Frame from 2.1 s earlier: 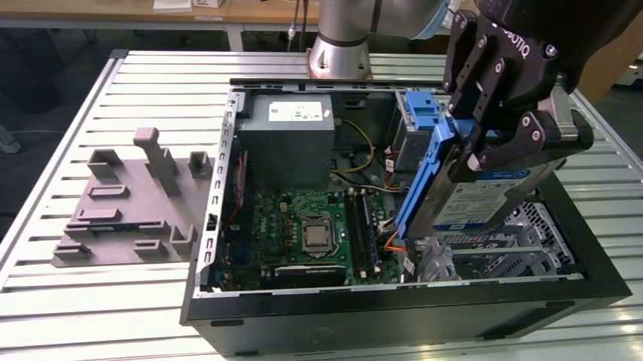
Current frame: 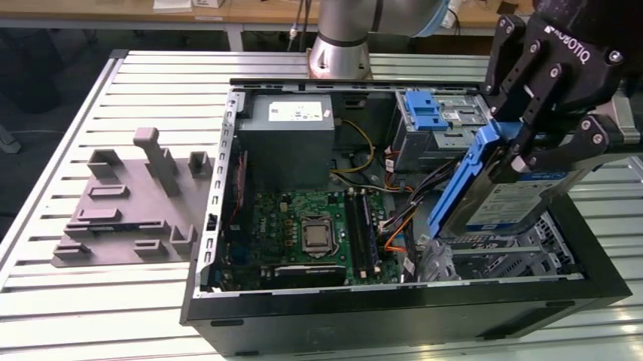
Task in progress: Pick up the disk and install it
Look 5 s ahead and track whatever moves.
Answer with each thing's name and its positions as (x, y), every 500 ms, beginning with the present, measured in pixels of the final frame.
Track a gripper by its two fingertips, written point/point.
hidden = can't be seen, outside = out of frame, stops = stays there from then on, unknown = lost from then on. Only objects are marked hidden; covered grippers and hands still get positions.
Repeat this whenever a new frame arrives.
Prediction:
hard disk in blue caddy: (510, 183) (518, 184) (523, 186) (526, 188) (528, 189) (528, 190) (528, 193) (526, 195) (525, 196) stops
gripper: (488, 153)/(500, 177) (498, 154)/(511, 178) (503, 155)/(516, 180) (505, 157)/(518, 182) (506, 159)/(519, 184) (506, 161)/(518, 185) (504, 164)/(517, 188) (503, 166)/(516, 190) (502, 168)/(515, 192) (501, 170)/(513, 194) (500, 173)/(512, 196)

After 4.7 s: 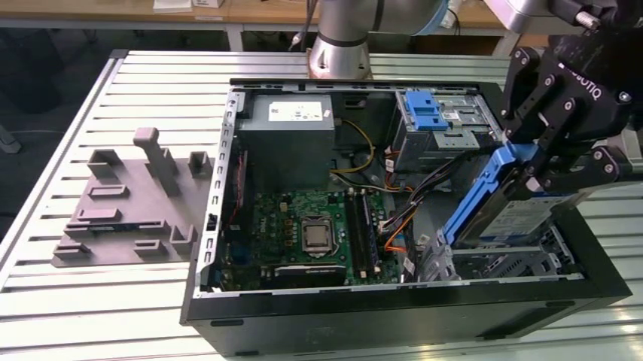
hard disk in blue caddy: (523, 199) (523, 200) (522, 201) (520, 203) (520, 203) (519, 204) (506, 221) (492, 239) (478, 256) stops
gripper: (501, 171)/(513, 195) (500, 174)/(512, 197) (499, 176)/(511, 200) (499, 178)/(511, 201) (499, 178)/(511, 202) (498, 180)/(509, 204) (494, 181)/(508, 210) (490, 186)/(504, 216) (490, 199)/(496, 212) (491, 207)/(491, 208) (491, 208)/(491, 208)

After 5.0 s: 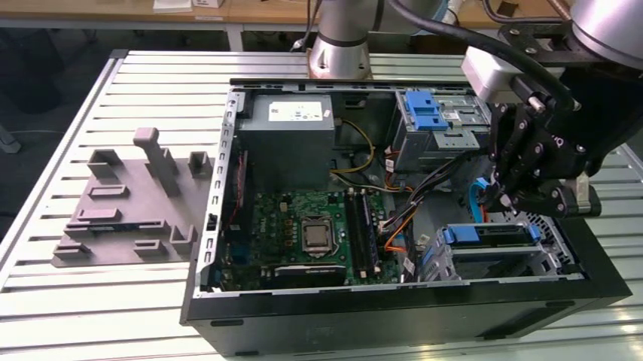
gripper: (491, 208)/(491, 208) (489, 210)/(490, 210) (486, 214)/(486, 215) (485, 215)/(486, 215) (485, 215)/(485, 215) (485, 215)/(485, 215) (490, 215)/(491, 215) (506, 214)/(506, 214) (517, 211)/(517, 212) (517, 204)/(517, 205) (513, 194)/(513, 195)

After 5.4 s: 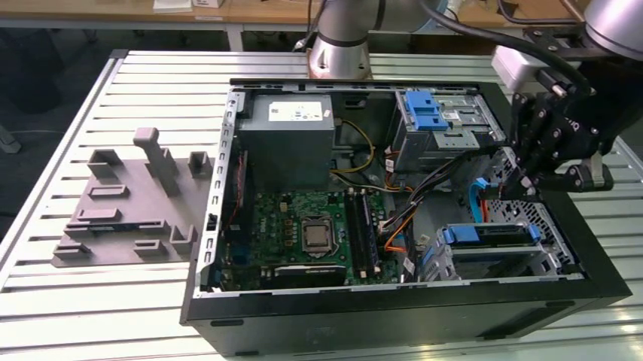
gripper: (512, 190)/(513, 191) (509, 188)/(509, 188) (509, 188)/(509, 189) (508, 188)/(511, 194) (505, 188)/(511, 198) (503, 188)/(509, 198) (502, 190)/(507, 200) (504, 193)/(507, 198) (501, 195)/(504, 199) (502, 201)/(504, 206) (503, 204)/(505, 209)

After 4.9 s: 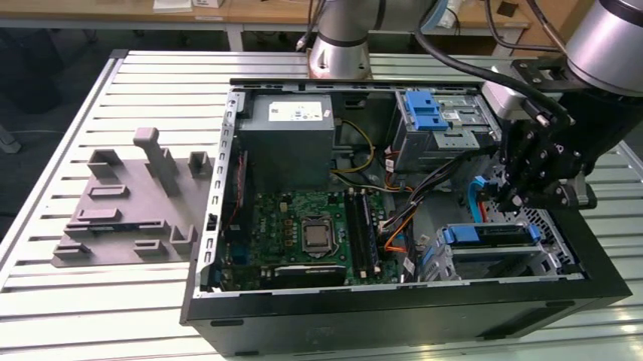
gripper: (503, 204)/(505, 209) (503, 205)/(505, 209) (503, 208)/(506, 213) (507, 217)/(509, 221) (506, 219)/(509, 224) (505, 220)/(507, 225) (504, 222)/(507, 227) stops

